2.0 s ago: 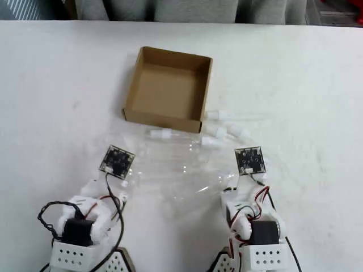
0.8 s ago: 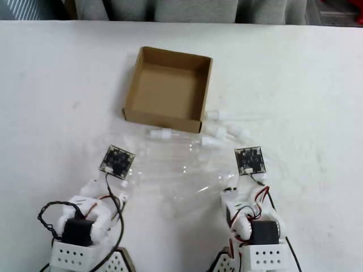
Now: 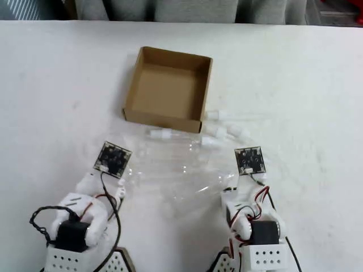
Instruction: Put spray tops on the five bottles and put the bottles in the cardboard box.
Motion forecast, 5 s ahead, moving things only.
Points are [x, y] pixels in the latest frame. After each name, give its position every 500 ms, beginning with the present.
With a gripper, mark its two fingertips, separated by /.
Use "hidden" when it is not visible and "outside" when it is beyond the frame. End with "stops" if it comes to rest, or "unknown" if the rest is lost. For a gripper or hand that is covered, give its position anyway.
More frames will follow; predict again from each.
clear plastic bottle: [120, 155] [120, 155] [120, 155] [120, 155] [120, 155] [108, 161] [71, 152] [48, 147] [46, 144] stops
left gripper: [111, 164]/[117, 166] [101, 147]/[107, 149] [107, 134]/[114, 135] [94, 140]/[136, 138] [91, 150]/[138, 148] [92, 152]/[124, 151] [54, 144]/[81, 138] [26, 142]/[54, 128] [21, 143]/[51, 138] [27, 143]/[41, 162] [31, 145]/[26, 173]

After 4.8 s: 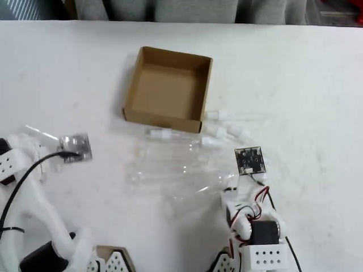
clear plastic bottle: [45, 142] [45, 142] [49, 140] [61, 135] [66, 131] [61, 154] [72, 168] [75, 171] stops
left gripper: [31, 144]/[27, 173] [32, 146]/[24, 174] [43, 138]/[39, 167] [50, 131]/[57, 161] [50, 131]/[62, 160] [51, 141]/[77, 158] [56, 149]/[98, 153] [58, 152]/[103, 153] [58, 153]/[103, 155] [58, 155]/[104, 157] [61, 157]/[103, 159]

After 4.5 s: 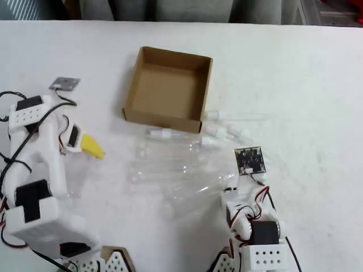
clear plastic bottle: [75, 171] [76, 171] [77, 171] [78, 171] [95, 155] [108, 144] [113, 141] [118, 138] [117, 141] [116, 143] [117, 144]
clear plastic bottle: [200, 189] [200, 189] [200, 189] [200, 189] [200, 189] [200, 189] [200, 189] [200, 189] [204, 189] [208, 189] [208, 197]
left gripper: [58, 155]/[104, 157] [61, 157]/[103, 159] [64, 158]/[102, 161] [67, 159]/[100, 163] [84, 143]/[114, 145] [96, 130]/[125, 131] [101, 124]/[130, 124] [105, 118]/[136, 117] [106, 122]/[135, 122] [106, 126]/[135, 128] [107, 126]/[135, 129]
right gripper: [243, 172]/[248, 171] [243, 172]/[248, 171] [243, 172]/[248, 171] [243, 172]/[248, 171] [243, 172]/[248, 171] [243, 170]/[250, 169] [245, 164]/[253, 164] [246, 159]/[256, 158] [239, 145]/[245, 136] [233, 131]/[233, 114] [228, 126]/[227, 109]

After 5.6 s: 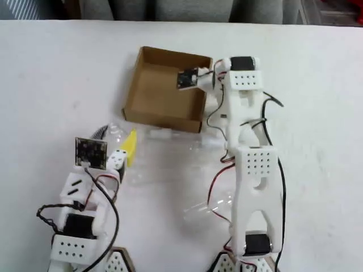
clear plastic bottle: [117, 144] [117, 144] [117, 144] [117, 144] [117, 144] [123, 145] [130, 147] [134, 147] stops
white spray top with tube: [228, 116] [227, 116] [226, 116] hidden [256, 68] [221, 70] [186, 71] [163, 71] [159, 70] [151, 75] [145, 87]
clear plastic bottle: [208, 209] [208, 209] [208, 209] [209, 208] [209, 206] [207, 210] [204, 214] stops
left gripper: [108, 125]/[135, 129] [108, 125]/[135, 129] [108, 125]/[135, 129] [108, 125]/[135, 129] [108, 125]/[134, 131] [116, 127]/[142, 133] [123, 128]/[149, 135] [128, 129]/[153, 136] stops
right gripper: [224, 124]/[222, 108] [222, 123]/[221, 109] [221, 121]/[220, 111] [247, 80]/[254, 74] [264, 51]/[275, 50] [222, 55]/[237, 53] [180, 59]/[199, 56] [154, 59]/[175, 58] [151, 58]/[171, 58] [141, 65]/[161, 66] [134, 79]/[154, 79]

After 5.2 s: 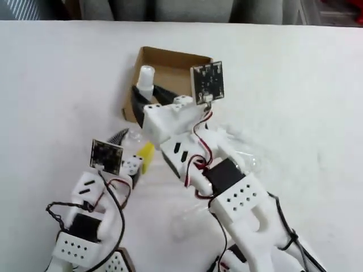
clear plastic bottle: [134, 147] [134, 148] [134, 148] [134, 145] [128, 139] [123, 132] [136, 123] [139, 121] [136, 117] [136, 101] [144, 72]
white spray top with tube: [143, 94] [135, 109] [136, 120] [132, 124] [123, 118] [115, 113] [122, 110] [128, 104] [127, 100] [129, 83] [139, 52]
clear plastic bottle: [203, 216] [203, 216] [203, 216] [203, 216] [203, 216] [203, 216] [211, 209] [211, 209] [211, 209] [210, 208] [208, 207]
left gripper: [128, 129]/[153, 139] [127, 129]/[149, 141] [126, 130]/[149, 142] [124, 130]/[150, 136] [116, 123]/[145, 125] [107, 117]/[141, 114] [112, 111]/[151, 107] [118, 105]/[157, 105] [118, 100]/[155, 100] [121, 85]/[155, 85] [132, 59]/[161, 58]
right gripper: [133, 86]/[153, 86] [125, 102]/[144, 101] [123, 112]/[142, 112] [124, 125]/[140, 117] [136, 137]/[147, 132] [148, 149]/[154, 147] [138, 163]/[142, 159] [132, 161]/[137, 156] [138, 155]/[143, 151] [158, 141]/[163, 138] [188, 124]/[194, 122]

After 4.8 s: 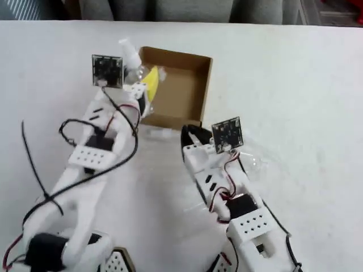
clear plastic bottle: [139, 81] [152, 59] [157, 56] [155, 55] [151, 50] [153, 53] [152, 52] [148, 54] [150, 58] stops
white spray top with tube: [133, 61] [147, 38] [152, 35] [150, 35] [146, 30] [150, 32] [147, 32] [143, 33] [148, 36] stops
left gripper: [127, 67]/[156, 66] [140, 45]/[168, 45] [146, 42]/[172, 40] [144, 41]/[169, 39] [141, 37]/[164, 35] [143, 38]/[166, 39] [142, 38]/[165, 38] [136, 39]/[166, 39] [133, 42]/[172, 50] [126, 67]/[154, 73] [119, 92]/[135, 96]
right gripper: [183, 126]/[188, 125] [196, 119]/[202, 117] [196, 118]/[202, 116] [196, 118]/[201, 116] [193, 119]/[199, 117] [193, 119]/[199, 117] [193, 119]/[199, 117] [193, 119]/[199, 117] [193, 119]/[199, 117] [208, 116]/[213, 115] [223, 113]/[228, 113]

